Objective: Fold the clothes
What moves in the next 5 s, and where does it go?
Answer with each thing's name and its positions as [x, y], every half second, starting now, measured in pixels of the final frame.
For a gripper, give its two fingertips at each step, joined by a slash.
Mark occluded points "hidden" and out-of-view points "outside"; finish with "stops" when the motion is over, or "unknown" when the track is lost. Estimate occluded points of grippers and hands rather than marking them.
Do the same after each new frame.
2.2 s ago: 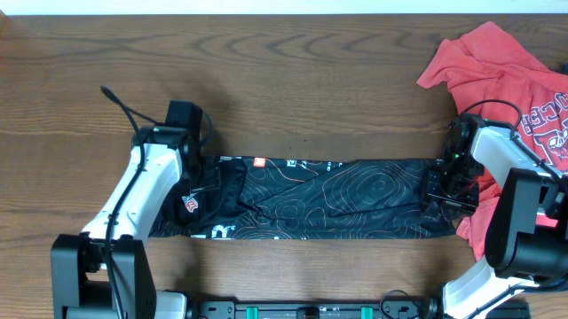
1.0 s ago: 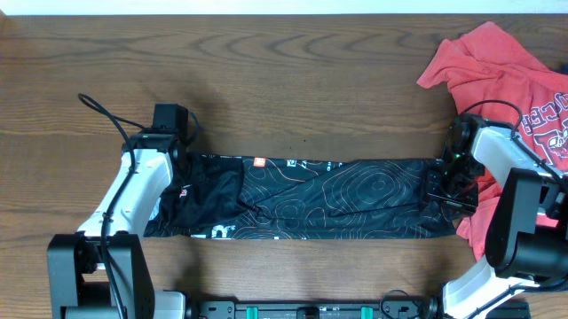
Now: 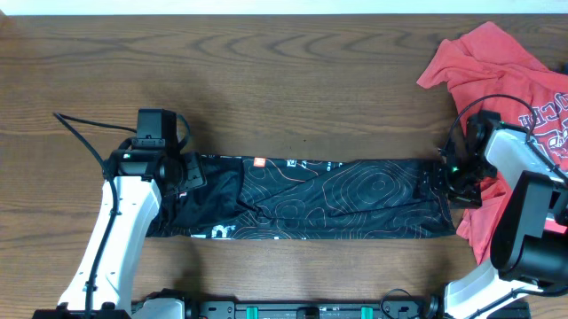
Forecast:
black printed jersey: [302, 198] [300, 198] [308, 196] [293, 195] [279, 196] [277, 196] [276, 197] [276, 197] [271, 197] [253, 196] [253, 196]
robot's left gripper: [171, 183]/[199, 174] [170, 186]/[200, 177] [166, 195]/[192, 186] [166, 198]/[192, 188] [169, 198]/[195, 188] stops
robot's right gripper: [415, 196]/[449, 205] [427, 203]/[427, 203] [451, 176]/[451, 176] [378, 171]/[378, 171] [339, 178]/[339, 178] [329, 185]/[329, 185] [320, 189]/[328, 187] [332, 184]/[339, 183] [336, 205]/[340, 204] [299, 212]/[303, 210] [268, 212]/[274, 209]

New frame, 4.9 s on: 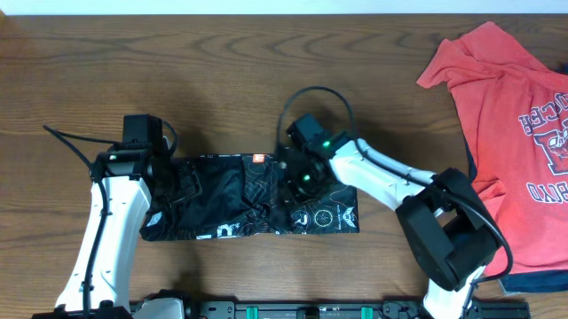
black printed jersey: [253, 196] [253, 196] [253, 196] [256, 196] [261, 196] [267, 197] [274, 198] [283, 200] [286, 201] stops
robot's left gripper: [168, 199]/[198, 187] [152, 200]/[193, 184] [148, 204]/[186, 191] [166, 205]/[173, 202] [154, 179]/[155, 178] [214, 169]/[215, 169] [275, 175]/[277, 175] [288, 185]/[290, 185] [282, 185]/[283, 186] [279, 182]/[280, 182] [277, 184]/[278, 184]
robot's right gripper: [275, 207]/[282, 204] [307, 207]/[313, 204] [351, 174]/[366, 172] [352, 174]/[368, 173] [391, 169]/[408, 170] [404, 170]/[421, 172] [404, 171]/[421, 173] [395, 171]/[408, 172] [340, 187]/[345, 186] [328, 204]/[333, 203] [329, 203]/[334, 203]

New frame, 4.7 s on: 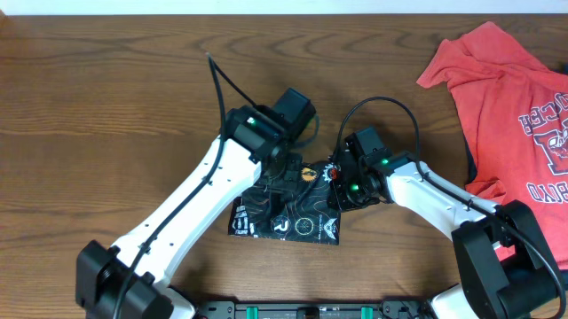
black printed jersey: [288, 201] [289, 201] [289, 201] [289, 201] [289, 201] [289, 201] [289, 201] [293, 202] [308, 205] [321, 208] [318, 207]
robot's left gripper: [276, 182]/[277, 183] [287, 186]/[288, 186] [305, 188]/[307, 189] [277, 170]/[295, 172] [229, 157]/[247, 154] [242, 176]/[259, 174] [245, 181]/[263, 180] stops
robot's right gripper: [329, 204]/[333, 203] [329, 204]/[334, 203] [329, 205]/[336, 205] [371, 157]/[383, 157] [311, 179]/[324, 174] [330, 183]/[331, 183] [364, 178]/[369, 178] [293, 191]/[304, 187] [319, 225]/[319, 225] [361, 217]/[364, 217] [351, 184]/[362, 183]

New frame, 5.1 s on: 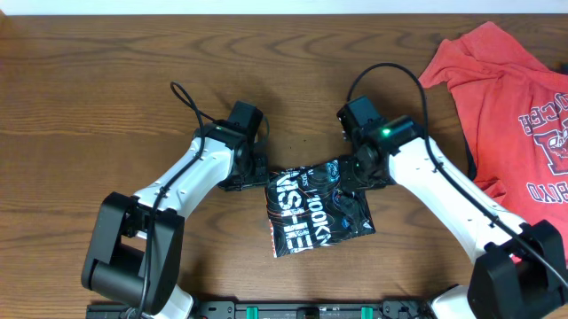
black printed jersey: [318, 207] [319, 208] [321, 206] [314, 199] [308, 191] [301, 183] [151, 126] [96, 140] [91, 145] stops
robot's left gripper: [244, 183]/[264, 181] [243, 183]/[265, 181] [240, 184]/[270, 181] [253, 177]/[290, 172] [276, 185]/[300, 184] [259, 162]/[260, 162] [101, 140]/[103, 137] [59, 186]/[69, 148] [60, 152]/[80, 114] [212, 172]/[253, 169] [170, 191]/[220, 188]
robot's right gripper: [346, 184]/[358, 183] [354, 204]/[354, 204] [385, 201]/[388, 201] [388, 199]/[390, 199] [386, 199]/[388, 199] [394, 187]/[397, 187] [399, 186]/[404, 187] [399, 186]/[405, 187] [382, 173]/[418, 180] [369, 156]/[410, 166] [403, 161]/[450, 170]

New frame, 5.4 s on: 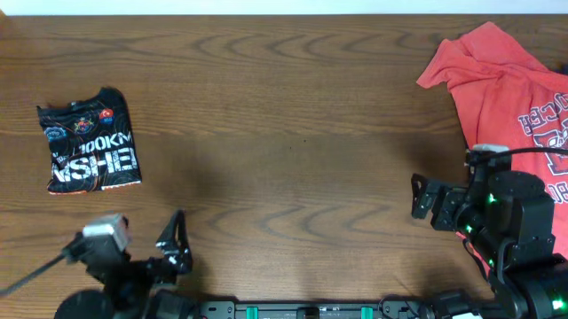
robot's left gripper: [129, 216]/[181, 211] [124, 221]/[177, 216] [124, 221]/[177, 216] [125, 221]/[177, 216] [125, 221]/[177, 216] [125, 221]/[177, 216] [125, 221]/[177, 216] [120, 221]/[170, 206] [134, 186]/[176, 171] stops
robot's right gripper: [414, 176]/[466, 180] [416, 184]/[468, 189] [425, 170]/[480, 170] [418, 176]/[473, 168] [401, 183]/[449, 173] stops

